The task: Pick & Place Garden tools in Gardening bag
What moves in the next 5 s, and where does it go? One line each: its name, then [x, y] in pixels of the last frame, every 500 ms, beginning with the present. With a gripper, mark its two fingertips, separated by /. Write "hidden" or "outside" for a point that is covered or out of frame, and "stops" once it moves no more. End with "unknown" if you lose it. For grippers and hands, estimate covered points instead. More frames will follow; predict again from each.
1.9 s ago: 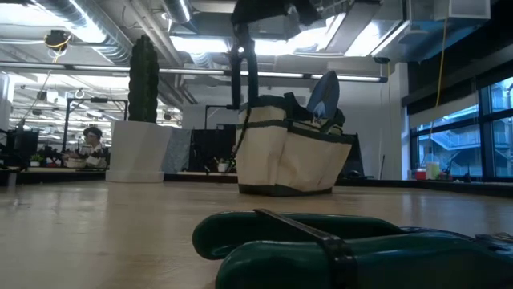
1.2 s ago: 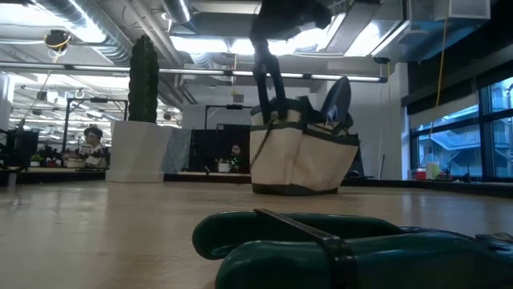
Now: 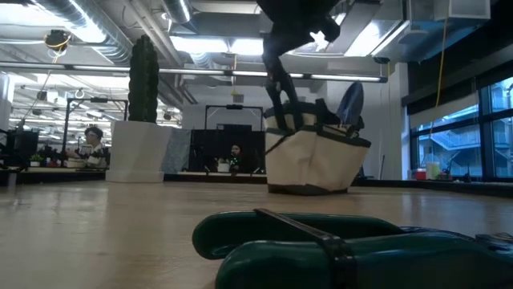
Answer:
canvas gardening bag: [315, 149] [313, 149] [311, 149] [309, 149] [305, 149] [301, 148] [305, 148] [309, 149] [308, 149] [306, 149] [312, 149]
pruners with loose strap: [281, 87] [275, 89] [270, 92] [265, 95] [262, 88] [259, 82] [262, 88] [265, 98] [261, 107] [260, 123] [269, 77]
robot's right gripper: [266, 58]/[266, 58] [253, 62]/[253, 63] [253, 49]/[254, 49] [256, 64]/[256, 64] [231, 39]/[232, 40] [252, 43]/[252, 43] [258, 53]/[258, 54] [254, 70]/[255, 70] [255, 73]/[255, 74] [250, 96]/[250, 97] [258, 48]/[258, 48]

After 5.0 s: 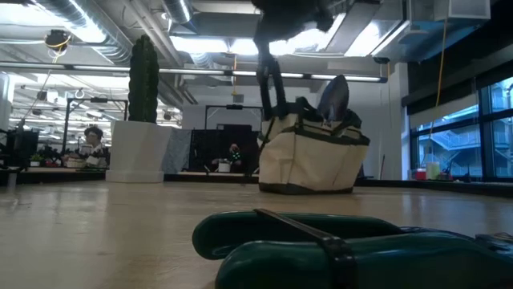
canvas gardening bag: [312, 149] [314, 149] [314, 149] [314, 149] [314, 149] [314, 149] [314, 149] [314, 149] [314, 149] [315, 149] [327, 150]
pruners with loose strap: [269, 77] [249, 8] [280, 26] [311, 43] [304, 55] [305, 58] [322, 62] [327, 72] [331, 93] [334, 111] [337, 115]
robot's right gripper: [258, 48]/[258, 48] outside outside [302, 18]/[303, 18] [290, 40]/[290, 40] [289, 27]/[289, 27] [311, 33]/[311, 33] [316, 47]/[315, 48] [321, 74]/[321, 74] [322, 89]/[322, 89] [325, 98]/[325, 98]

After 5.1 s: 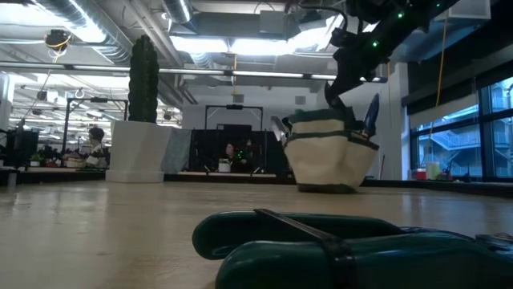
pruners with loose strap: [338, 116] [337, 113] [327, 122] [324, 131] [322, 136] [322, 136] [322, 136] [322, 136] [322, 136] hidden hidden
robot's left gripper: outside outside outside outside outside outside outside outside [310, 2]/outside [300, 79]/[321, 33] [361, 161]/[401, 139]
robot's right gripper: [327, 99]/[327, 99] [326, 94]/[326, 94] [317, 105]/[317, 105] [313, 113]/[313, 113] [312, 114]/[317, 114] [317, 79]/[323, 80] [322, 71]/[325, 81] [369, 37]/[364, 57] [418, 1]/[413, 26] [423, 3]/[422, 25] [417, 9]/[418, 31]

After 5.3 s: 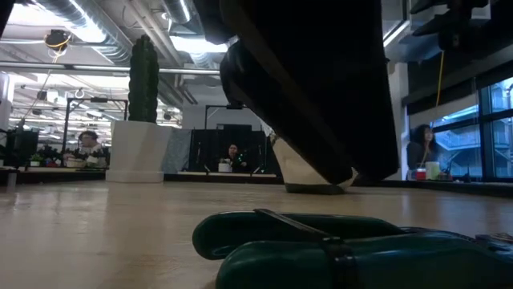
green shears with strapped handles: [369, 253] [365, 254] [345, 255] hidden hidden hidden hidden hidden hidden hidden hidden
robot's left gripper: [339, 164]/[372, 152] [301, 218]/[315, 237] [284, 256]/[286, 262] [280, 81]/[281, 81] outside outside outside outside outside outside outside
robot's right gripper: [414, 13]/[416, 35] [406, 16]/[409, 37] [403, 18]/[407, 39] [386, 3]/[391, 24] outside outside outside outside outside outside outside

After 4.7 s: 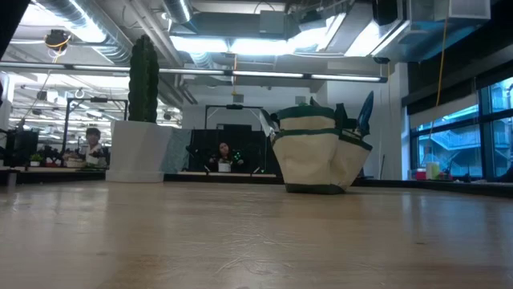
green shears with strapped handles: hidden hidden [332, 34] [315, 50] [298, 70] [301, 91] [310, 103] [314, 106] [314, 114] [315, 123] [313, 126]
robot's right gripper: outside outside [329, 0]/[329, 1] [309, 34]/[309, 34] [293, 50]/[293, 51] [295, 74]/[295, 75] [300, 93]/[300, 93] [308, 89]/[308, 89] [309, 109]/[310, 110] [310, 115]/[311, 116] [311, 116]/[312, 116]

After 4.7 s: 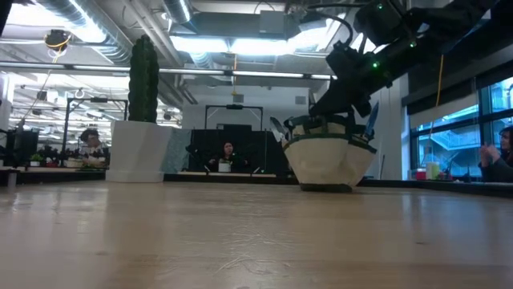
green shears with strapped handles: [315, 126] [312, 126] [310, 126] [309, 128] [309, 131] [309, 135] stops
robot's left gripper: outside outside outside outside outside outside outside outside outside outside [263, 10]/[274, 5]
robot's right gripper: [310, 115]/[311, 115] [311, 118]/[311, 119] [307, 118]/[307, 118] [309, 115]/[309, 115] [304, 126]/[305, 126] [306, 130]/[309, 131] [310, 112]/[315, 114] [323, 84]/[329, 86] [340, 52]/[345, 54] [348, 21]/[350, 28] [362, 40]/[364, 49]

